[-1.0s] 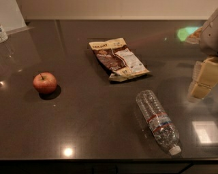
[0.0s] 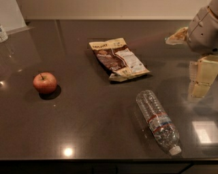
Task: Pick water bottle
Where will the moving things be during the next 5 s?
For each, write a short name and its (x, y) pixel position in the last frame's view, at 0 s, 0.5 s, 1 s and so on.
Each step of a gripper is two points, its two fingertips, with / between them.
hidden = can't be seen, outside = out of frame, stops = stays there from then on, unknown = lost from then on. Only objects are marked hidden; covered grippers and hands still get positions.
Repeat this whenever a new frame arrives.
robot gripper: (166, 42)/(191, 101) (150, 49)/(192, 105) (140, 57)/(194, 110) (136, 66)/(203, 110) (135, 71)/(206, 110) (134, 73)/(206, 109) (130, 82)/(203, 112) (127, 94)/(200, 116) (125, 105)/(199, 121) (127, 109)/(201, 120) (132, 114)/(196, 122)

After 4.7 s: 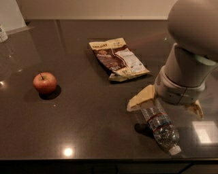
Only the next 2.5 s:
clear plastic water bottle: (158, 121) (158, 121) (158, 121) (158, 121) (156, 116) (153, 104)
robot gripper: (128, 110)/(202, 120) (133, 116)/(193, 123) (139, 122)/(184, 126) (143, 126)/(176, 128) (142, 120)/(171, 123) (139, 107)/(168, 111)

